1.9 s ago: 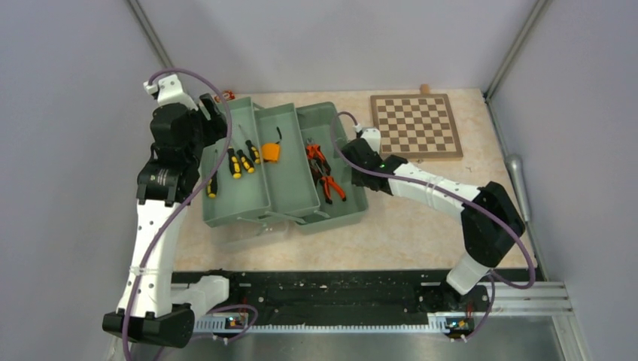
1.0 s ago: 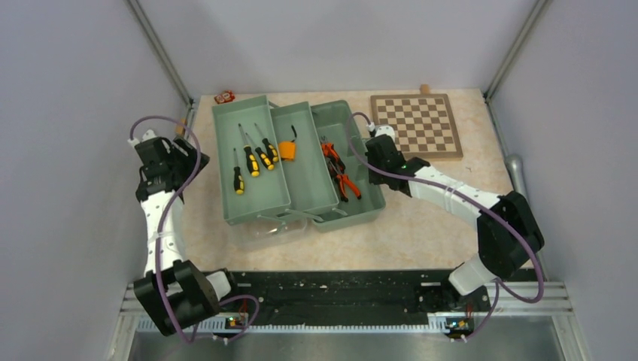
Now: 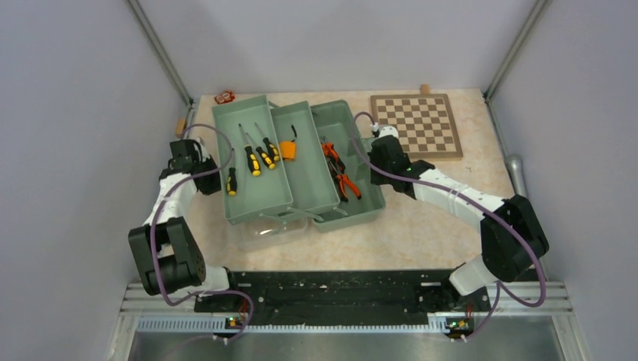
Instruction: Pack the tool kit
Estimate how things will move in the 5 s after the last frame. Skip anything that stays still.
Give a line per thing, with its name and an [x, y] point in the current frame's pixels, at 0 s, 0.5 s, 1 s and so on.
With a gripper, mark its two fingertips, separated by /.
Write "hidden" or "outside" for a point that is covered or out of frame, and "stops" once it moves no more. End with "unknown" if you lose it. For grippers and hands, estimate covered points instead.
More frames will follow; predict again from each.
green toolbox with clear lid: [297, 166] [298, 164] [291, 164] [288, 164] [300, 162] [314, 163] [323, 165] stops
robot's left gripper: [227, 186]/[227, 186] [219, 173]/[220, 173] [207, 150]/[208, 150] [220, 128]/[222, 129] [259, 110]/[260, 111] [299, 110]/[300, 112] [353, 126]/[362, 138] [368, 130]/[386, 146] [246, 110]/[272, 108] [256, 143]/[277, 137] [263, 143]/[283, 136]
robot's right gripper: [374, 173]/[375, 173] [364, 176]/[371, 175] [348, 187]/[356, 187] [337, 194]/[350, 193] [352, 182]/[369, 184] [381, 185]/[400, 191] [399, 190]/[417, 199] [399, 194]/[415, 203] [378, 183]/[393, 192] [368, 178]/[380, 191] [362, 164]/[371, 175]

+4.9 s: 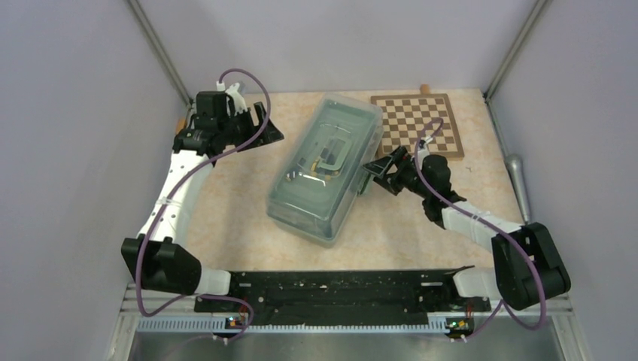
robot's left gripper: [262, 142]/[282, 136] [265, 143]/[284, 137] [269, 144]/[288, 139] [273, 145]/[292, 142] [280, 147]/[298, 146] [284, 149]/[300, 148] [282, 147]/[299, 146] [282, 142]/[299, 142] stops
robot's right gripper: [363, 165]/[372, 177] [362, 160]/[370, 171] [367, 174]/[375, 185] [363, 168]/[368, 176] [364, 169]/[367, 175] [363, 173]/[365, 176] [381, 165]/[386, 171] [373, 182]/[379, 192] [362, 177]/[362, 185] [362, 169]/[362, 174] [362, 175]/[363, 178]

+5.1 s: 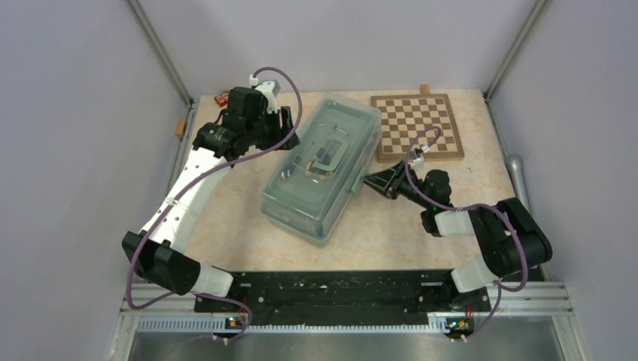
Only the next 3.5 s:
robot's left gripper: [281, 141]/[298, 141] [282, 151]/[299, 151] [282, 151]/[300, 151] [282, 150]/[300, 150] [278, 148]/[296, 148] [220, 118]/[250, 114] [137, 146]/[176, 129] [125, 167]/[160, 145]
robot's right gripper: [363, 176]/[364, 179] [359, 183]/[361, 186] [355, 184]/[357, 187] [351, 195]/[351, 195] [377, 178]/[380, 181] [428, 139]/[454, 147] [480, 131]/[520, 143] [487, 142]/[528, 154]

